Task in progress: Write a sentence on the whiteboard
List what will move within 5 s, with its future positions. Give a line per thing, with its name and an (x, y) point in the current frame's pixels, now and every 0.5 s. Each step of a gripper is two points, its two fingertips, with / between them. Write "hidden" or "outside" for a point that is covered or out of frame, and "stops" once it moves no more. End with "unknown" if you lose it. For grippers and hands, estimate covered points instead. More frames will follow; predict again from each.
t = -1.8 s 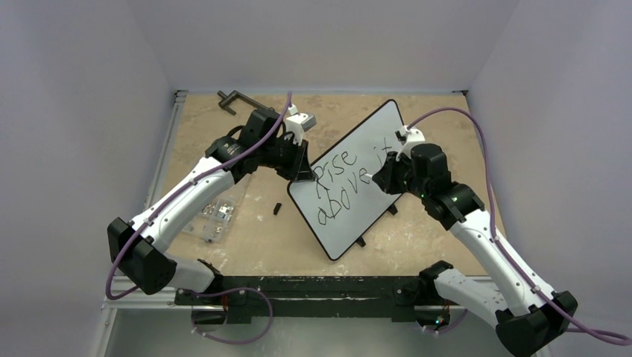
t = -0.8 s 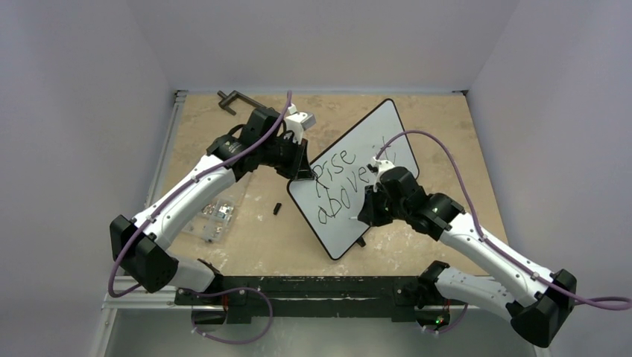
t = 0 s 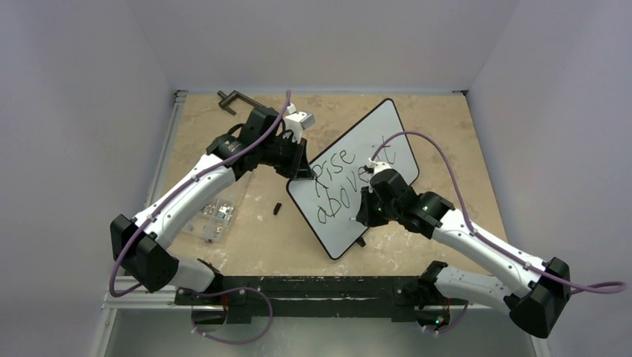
white marker: (367, 218) (368, 217) (369, 215) (369, 214) (368, 215) (368, 215) (371, 218) (375, 221) (376, 212) stops
robot's right gripper: (358, 218)/(361, 217) (355, 224)/(357, 223) (363, 225)/(366, 225) (361, 213)/(363, 213) (358, 212)/(361, 212) (358, 212)/(361, 211) (364, 216)/(366, 216) (368, 220)/(371, 220) (369, 203)/(372, 203) (366, 199)/(368, 199) (368, 204)/(371, 204)

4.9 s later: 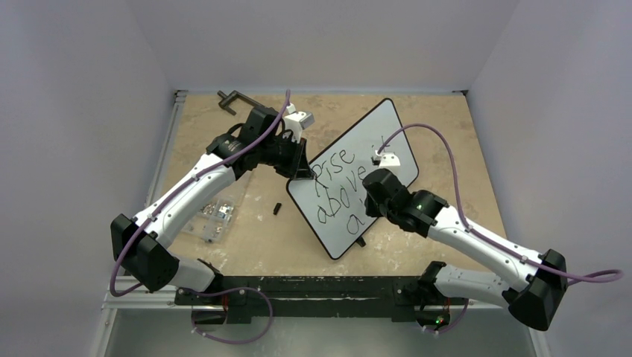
white marker: (374, 207) (378, 219) (378, 217) (379, 211) (380, 202) (381, 202) (381, 208) (383, 213) (383, 211) (382, 209) (385, 199)
robot's right gripper: (367, 202)/(370, 202) (373, 214)/(375, 214) (376, 215)/(378, 214) (373, 203)/(376, 203) (376, 190)/(379, 190) (372, 189)/(375, 189) (378, 202)/(380, 202) (380, 208)/(382, 208) (381, 210)/(383, 209) (381, 207)/(384, 207) (379, 196)/(382, 196)

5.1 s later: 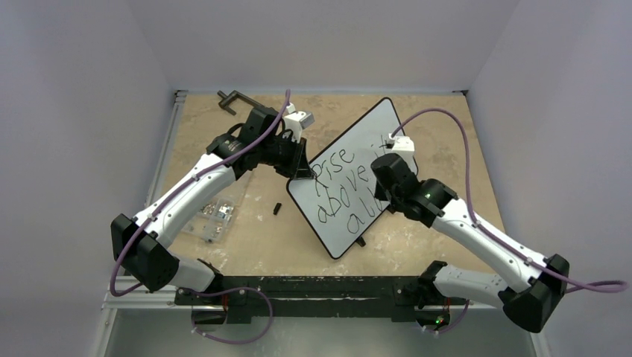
whiteboard: (355, 178) (355, 176) (355, 177) (349, 182) (354, 186) (366, 189) (376, 190) stops
white marker: (386, 195) (395, 181) (394, 179) (396, 175) (399, 172) (403, 170) (407, 167) (405, 162) (404, 157) (401, 153) (400, 153)
robot's left gripper: (309, 174)/(311, 174) (310, 172)/(312, 173) (310, 175)/(311, 176) (296, 185)/(301, 188) (297, 185)/(303, 189) (316, 193)/(322, 197) (324, 189)/(332, 195) (308, 169)/(324, 181) (262, 196)/(279, 202) (261, 197)/(273, 200) (270, 203)/(280, 205)
robot's right gripper: (380, 184)/(383, 184) (389, 166)/(392, 166) (388, 163)/(391, 163) (391, 158)/(394, 158) (392, 157)/(395, 157) (403, 154)/(406, 154) (408, 153)/(411, 153) (409, 152)/(412, 153) (404, 150)/(407, 150) (398, 147)/(401, 147) (398, 148)/(401, 148)

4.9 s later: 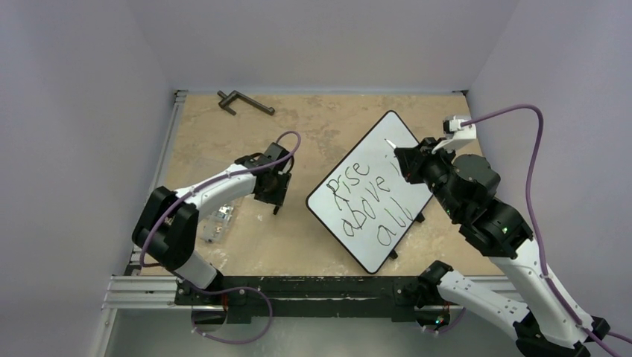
white marker: (400, 153) (400, 153) (395, 151) (385, 145) (368, 147) (356, 152) (331, 152) (304, 149) (290, 148) (284, 148) (281, 147)
black marker cap: (278, 208) (278, 209) (279, 201) (275, 158) (261, 131) (260, 126) (258, 126) (254, 132) stops
robot's left gripper: (269, 201)/(279, 204) (276, 205)/(281, 207) (280, 199)/(281, 199) (276, 153)/(277, 153) (259, 125)/(259, 124) (254, 122)/(255, 121) (256, 123)/(255, 122) (249, 131)/(249, 130) stops
robot's right gripper: (398, 148)/(401, 148) (398, 147)/(401, 147) (393, 147)/(396, 146) (384, 142)/(386, 142) (367, 145)/(369, 144) (354, 152)/(356, 151) (340, 149)/(341, 148) (300, 147)/(302, 146) (285, 147)/(287, 145) (280, 148)/(282, 146) (278, 146)/(280, 144)

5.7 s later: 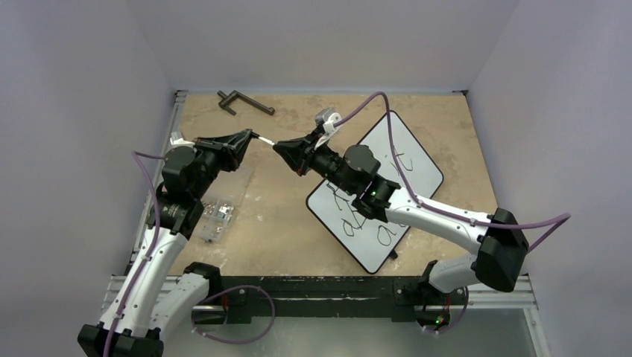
white marker: (276, 146) (273, 143) (266, 144) (258, 138) (254, 137) (252, 138) (252, 139) (256, 141) (255, 152) (244, 178) (255, 212)
black marker cap: (253, 134) (254, 134) (248, 136) (240, 131) (236, 130) (233, 130) (234, 132) (239, 133) (239, 141) (230, 158) (252, 196)
robot's left gripper: (250, 133)/(249, 132) (252, 133)/(252, 132) (248, 135)/(248, 134) (241, 131)/(241, 130) (233, 126)/(232, 125) (232, 131)/(231, 129) (246, 139)/(246, 138) (251, 141)/(251, 141) (252, 150)/(252, 149) (236, 168)/(236, 168) (252, 202)/(253, 201)
robot's right gripper: (275, 145)/(277, 144) (269, 142)/(271, 140) (261, 142)/(263, 140) (254, 137)/(256, 136) (244, 132)/(246, 131) (246, 134)/(248, 134) (249, 139)/(251, 138) (254, 145)/(260, 141) (259, 153)/(285, 138) (296, 149)/(327, 136) (309, 160)/(340, 146)

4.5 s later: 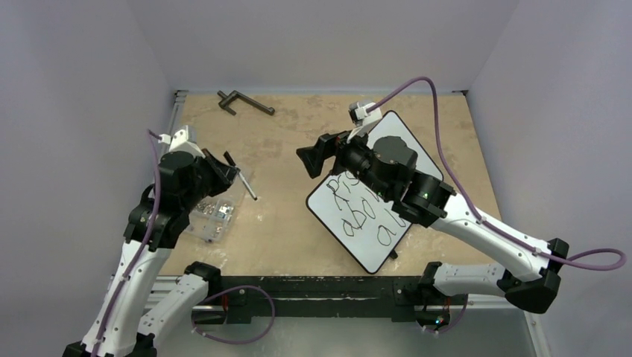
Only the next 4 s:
white marker: (243, 179) (256, 215) (259, 224) stops
black marker cap: (229, 159) (254, 199) (258, 207) stops
robot's left gripper: (236, 170)/(237, 170) (252, 203)/(253, 203) (257, 213)/(258, 213) (252, 214)/(263, 212) (229, 195)/(260, 190) (202, 177)/(237, 178) (196, 183)/(230, 186) stops
robot's right gripper: (298, 150)/(328, 136) (310, 160)/(341, 146) (314, 162)/(346, 148) (315, 162)/(346, 148) (321, 163)/(352, 149) (347, 174)/(376, 160) (369, 199)/(395, 189) (382, 201)/(406, 194) (382, 201)/(407, 195)

